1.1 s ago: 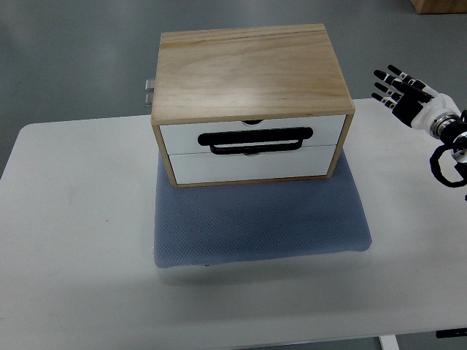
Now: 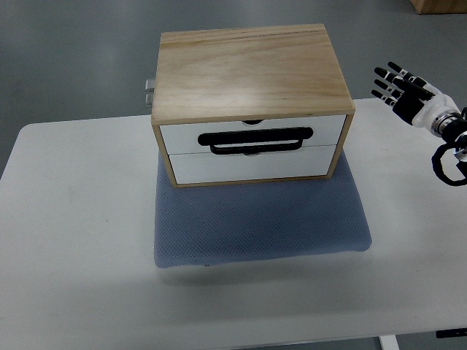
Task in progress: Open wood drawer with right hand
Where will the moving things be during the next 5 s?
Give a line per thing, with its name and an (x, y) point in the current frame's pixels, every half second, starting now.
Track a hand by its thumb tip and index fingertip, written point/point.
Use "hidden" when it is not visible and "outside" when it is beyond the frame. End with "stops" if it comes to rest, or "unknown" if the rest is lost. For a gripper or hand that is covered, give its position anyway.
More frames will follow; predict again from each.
black and white robot hand: (394, 79)/(389, 63) (397, 80)/(392, 64) (411, 68)/(406, 49) (433, 34)/(428, 10) outside outside outside (283, 160)/(239, 116) (275, 169)/(235, 126) (271, 177)/(234, 133) (276, 187)/(237, 145)

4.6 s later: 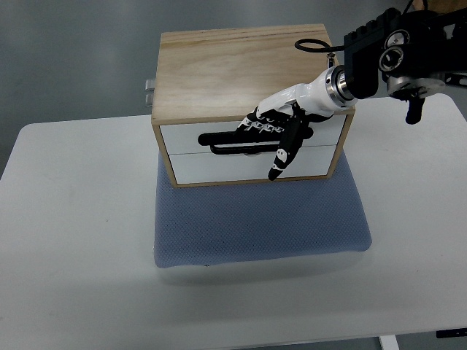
white-fronted wooden drawer with black handle: (253, 134) (254, 139) (255, 145) (259, 155) (261, 164) stops
black and white robot hand: (271, 179)/(235, 134) (277, 189)/(238, 147) (283, 200)/(240, 161) (294, 220)/(244, 184) (303, 235)/(247, 201) (304, 220)/(244, 186) (293, 124)/(240, 77) outside outside outside (383, 44)/(386, 23)

